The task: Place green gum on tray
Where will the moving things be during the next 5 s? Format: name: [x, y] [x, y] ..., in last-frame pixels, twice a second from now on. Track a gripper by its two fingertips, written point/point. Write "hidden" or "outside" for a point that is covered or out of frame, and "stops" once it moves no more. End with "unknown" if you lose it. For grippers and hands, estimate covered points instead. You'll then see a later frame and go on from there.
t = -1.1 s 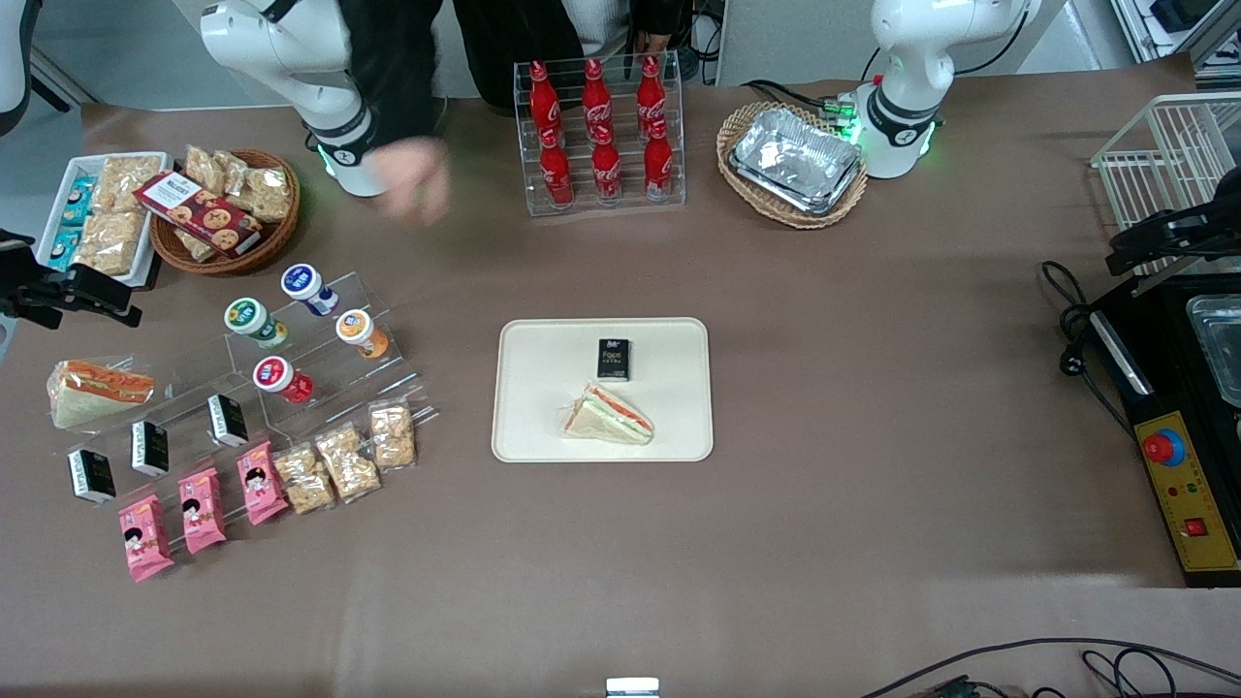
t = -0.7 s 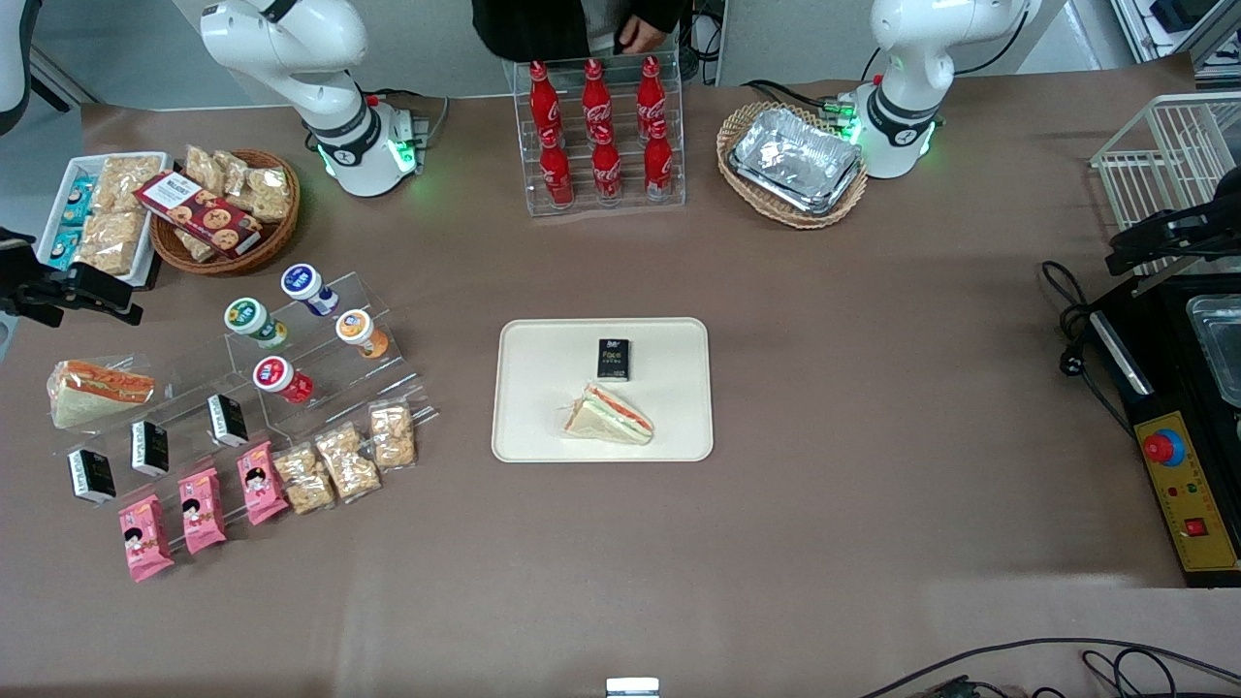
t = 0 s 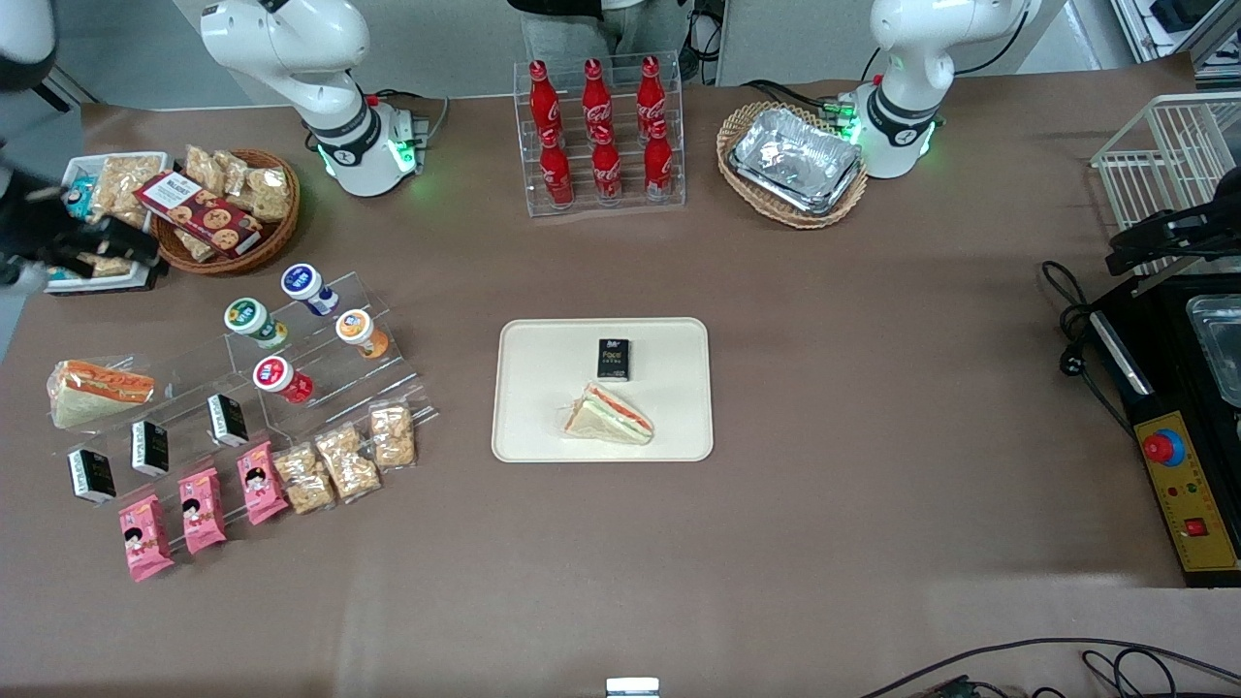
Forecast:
green-lidded gum bottle: [254, 322] [254, 322] [254, 322] [254, 322] [254, 322] [254, 322] [254, 322] [248, 325] [196, 298] [311, 271] [430, 270]
gripper: [97, 275]/[165, 271] [153, 220]/[216, 215] [159, 251]/[221, 247] [198, 306]/[254, 303] [218, 316]/[272, 313] [223, 318]/[276, 316] [231, 319]/[275, 317] [234, 321]/[267, 320] [179, 291]/[218, 288] [266, 243]/[307, 243] [433, 251]/[471, 257]

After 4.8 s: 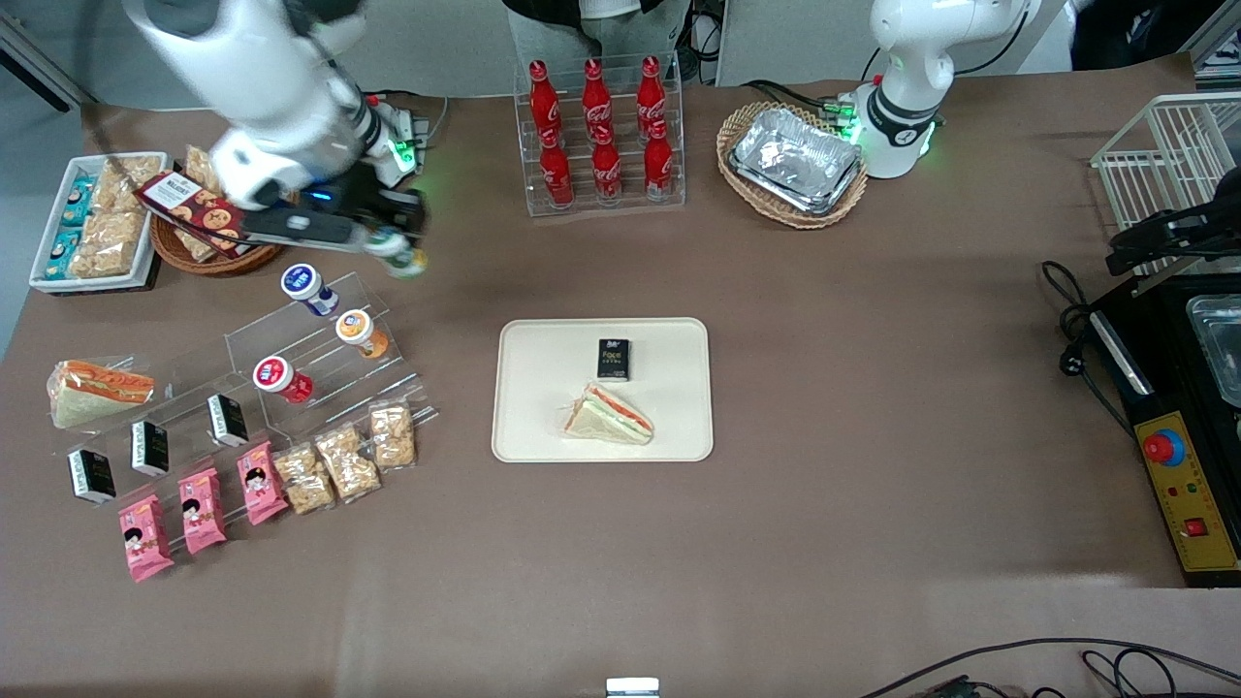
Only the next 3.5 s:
green-lidded gum bottle: [396, 252] [505, 307] [538, 339] [529, 351] stops
gripper: [380, 236]/[419, 241] [506, 293]/[541, 300] [525, 330]/[554, 338] [523, 341]/[552, 350] [514, 339]/[557, 354] [432, 351]/[486, 363] [233, 336]/[302, 335] [88, 347]/[163, 345]

